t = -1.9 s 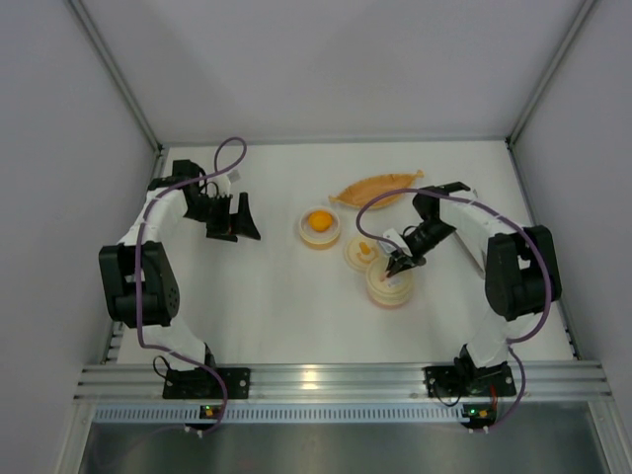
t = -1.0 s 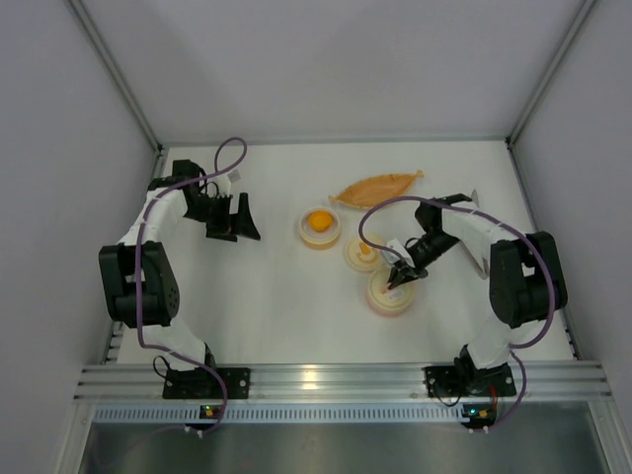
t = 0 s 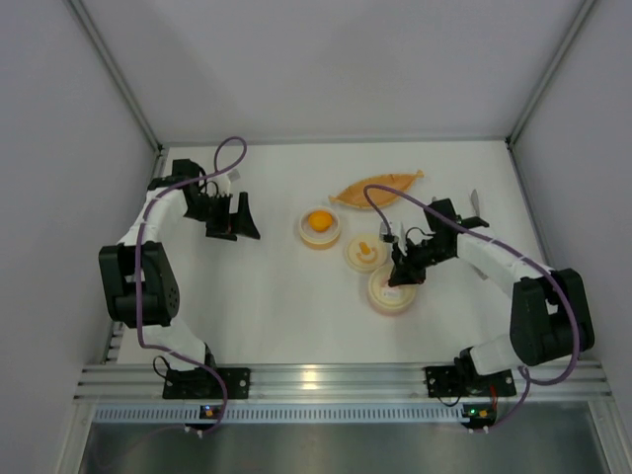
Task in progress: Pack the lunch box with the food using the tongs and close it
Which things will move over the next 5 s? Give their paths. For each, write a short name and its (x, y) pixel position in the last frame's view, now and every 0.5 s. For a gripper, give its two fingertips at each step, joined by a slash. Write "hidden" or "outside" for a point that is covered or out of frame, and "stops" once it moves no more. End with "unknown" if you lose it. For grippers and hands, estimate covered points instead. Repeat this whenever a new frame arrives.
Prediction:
robot's right gripper: (389, 283)/(389, 282) (385, 280)/(385, 279) (381, 280)/(385, 275) (377, 281)/(386, 266) (386, 256)/(388, 254) (384, 280)/(385, 279) (387, 280)/(387, 280) stops

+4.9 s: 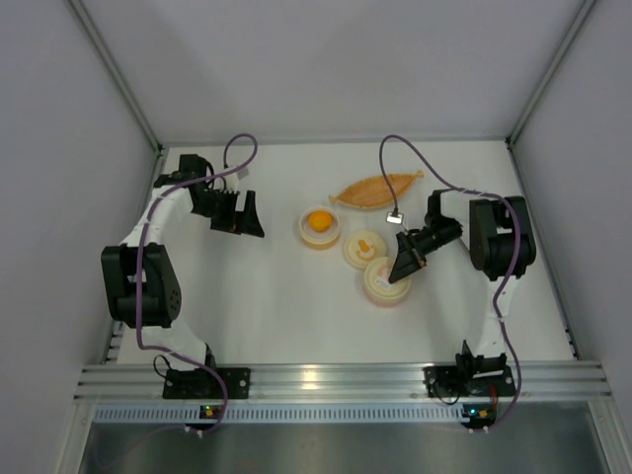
cream lid with orange handle: (364, 250) (364, 250) (364, 250) (364, 250) (364, 250) (357, 268) (347, 291) (344, 302) stops
robot's left gripper: (242, 232)/(264, 234) (264, 225)/(286, 235) (333, 213)/(350, 228) (355, 223)/(367, 233) (358, 229)/(364, 235) (350, 247)/(350, 247) (329, 276)/(329, 276) (326, 285)/(327, 289) (335, 277)/(338, 281) (336, 281)/(340, 285) (336, 284)/(340, 288)
robot's right gripper: (390, 282)/(390, 282) (393, 261)/(392, 257) (413, 251)/(417, 247) (431, 241)/(437, 238) (431, 241)/(436, 238) (430, 244)/(434, 239) (415, 269)/(416, 257) (392, 292)/(390, 274) (369, 313)/(364, 299) (354, 319)/(349, 309) (354, 320)/(349, 310)

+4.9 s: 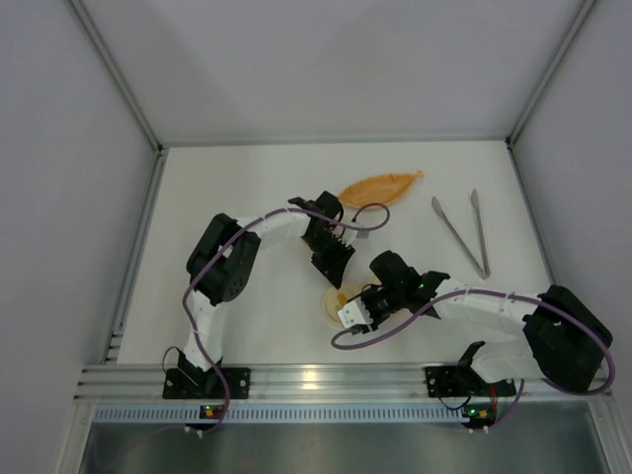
robot's left gripper: (336, 284)/(340, 288) (337, 286)/(340, 288) (337, 286)/(340, 288) (337, 285)/(340, 288) (338, 286)/(340, 288) (336, 276)/(344, 285) (320, 273)/(330, 285) (313, 282)/(324, 296) (336, 286)/(347, 301) (342, 298)/(348, 308) (347, 303)/(348, 305)
robot's right gripper: (354, 320)/(349, 309) (350, 317)/(346, 309) (348, 316)/(346, 311) (347, 314)/(345, 310) (335, 292)/(333, 287) (342, 287)/(340, 281) (385, 280)/(385, 275) (444, 245)/(451, 240) (436, 245)/(456, 236) stops

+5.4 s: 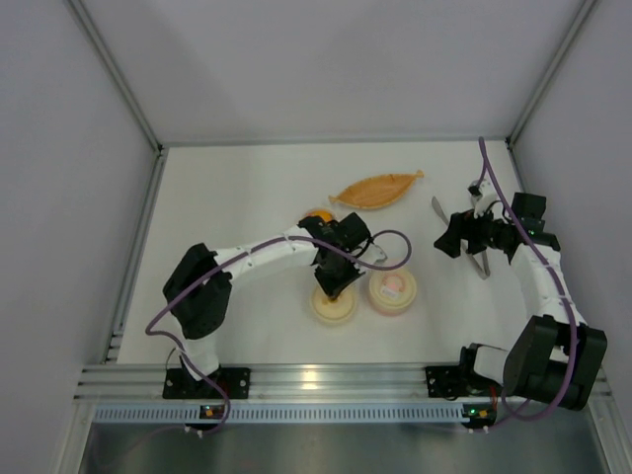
cream lid with orange handle: (334, 302) (313, 204) (320, 212) (320, 219) (319, 223) (321, 224) (319, 247) (319, 280) (318, 290) stops
round yellow container: (320, 228) (320, 228) (320, 228) (320, 228) (320, 228) (321, 229) (319, 252) (319, 285) (318, 295) stops
robot's left gripper: (333, 296)/(334, 297) (312, 198)/(312, 198) (320, 208)/(321, 208) (320, 212)/(320, 212) (318, 217)/(318, 217) (321, 219)/(322, 220) (319, 232)/(320, 233) (318, 281)/(319, 282) (316, 282)/(316, 283) (316, 284)/(317, 285) (315, 280)/(320, 287)

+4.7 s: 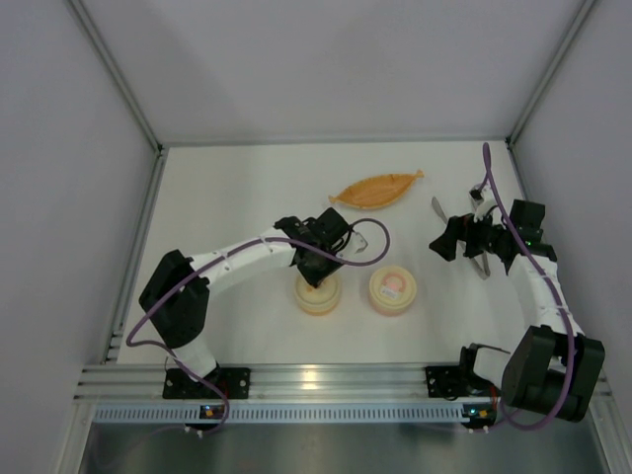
cream lid with orange handle: (317, 289) (321, 288) (325, 288) (328, 289) (332, 293) (333, 294) (336, 292) stops
round yellow container: (317, 294) (321, 293) (325, 293) (328, 294) (332, 298) (333, 299) (336, 297) stops
robot's left gripper: (317, 285)/(318, 286) (315, 278)/(322, 288) (319, 277)/(326, 287) (323, 273)/(333, 288) (323, 276)/(335, 297) (325, 285)/(327, 287) (327, 295)/(328, 296) (332, 301)/(333, 302) (342, 302)/(343, 303) (347, 301)/(348, 302) (347, 300)/(349, 303)

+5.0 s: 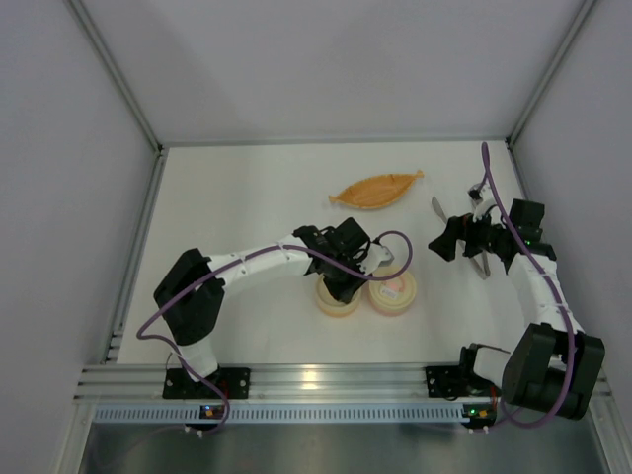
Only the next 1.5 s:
robot's left gripper: (347, 300)/(349, 303) (331, 245)/(348, 266) (263, 226)/(290, 231) (236, 247)/(264, 251)

